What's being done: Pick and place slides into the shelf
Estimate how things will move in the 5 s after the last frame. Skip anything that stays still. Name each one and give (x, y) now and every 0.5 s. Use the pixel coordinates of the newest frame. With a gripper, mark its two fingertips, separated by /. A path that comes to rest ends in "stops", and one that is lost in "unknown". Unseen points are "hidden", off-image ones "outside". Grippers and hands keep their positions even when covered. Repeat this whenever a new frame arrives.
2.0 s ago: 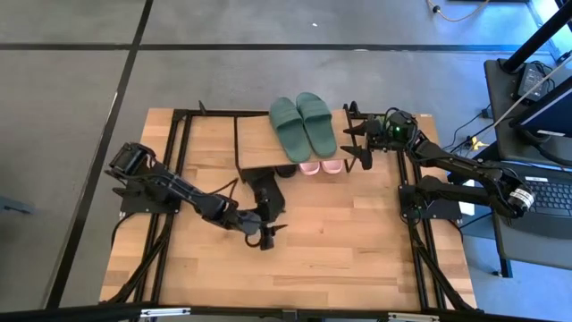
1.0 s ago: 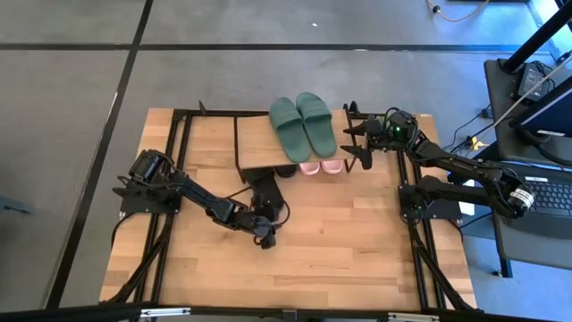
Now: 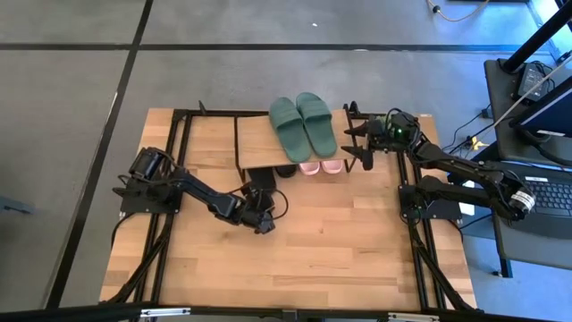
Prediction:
black slide sandal: (261, 177) (260, 169) (259, 160) (259, 157) (259, 157) (259, 157) (259, 157) (258, 157) (256, 159) (255, 164) (253, 168)
robot's left gripper: (269, 197)/(274, 206) (265, 187)/(270, 196) (265, 187)/(270, 197) (264, 194)/(268, 204) (266, 179)/(273, 188) (274, 174)/(281, 182) (274, 175)/(281, 183) (272, 176)/(278, 184) (265, 183)/(271, 190) (258, 184)/(265, 192) (261, 187)/(267, 195)

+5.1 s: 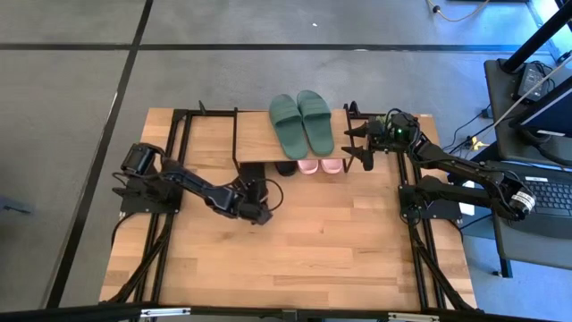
black slide sandal: (253, 169) (253, 175) (253, 173) (252, 167) (252, 161) (252, 158) (252, 158) (252, 158) (252, 158) (252, 150) (252, 150)
robot's left gripper: (262, 190)/(268, 199) (264, 194)/(269, 203) (257, 197)/(261, 207) (254, 184)/(259, 194) (251, 175)/(258, 183) (253, 179)/(259, 188) (255, 177)/(260, 187) (257, 209)/(257, 221) (258, 194)/(260, 204) (255, 180)/(259, 190) (265, 193)/(265, 204)
robot's right gripper: (341, 148)/(344, 134) (341, 148)/(344, 134) (341, 148)/(344, 134) (341, 148)/(344, 134) (341, 148)/(344, 134) (341, 147)/(344, 133) (344, 140)/(346, 124) (349, 164)/(346, 148) (349, 171)/(345, 153) stops

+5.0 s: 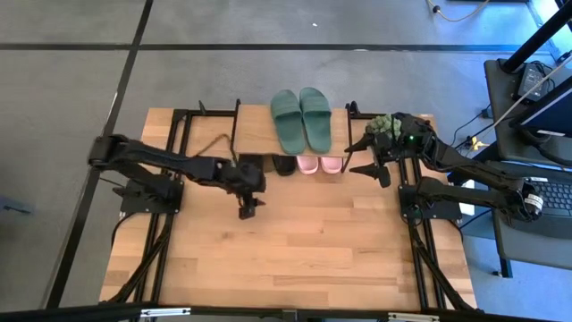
robot's left gripper: (265, 193)/(265, 204) (251, 157)/(253, 169) (228, 154)/(230, 166) (223, 155)/(224, 167) (221, 157)/(223, 168) (225, 161)/(227, 172) stops
robot's right gripper: (349, 169)/(344, 152) (350, 165)/(347, 147) (363, 160)/(362, 141) (369, 169)/(368, 150) (371, 173)/(370, 154) (371, 173)/(369, 155) (366, 174)/(365, 156) stops

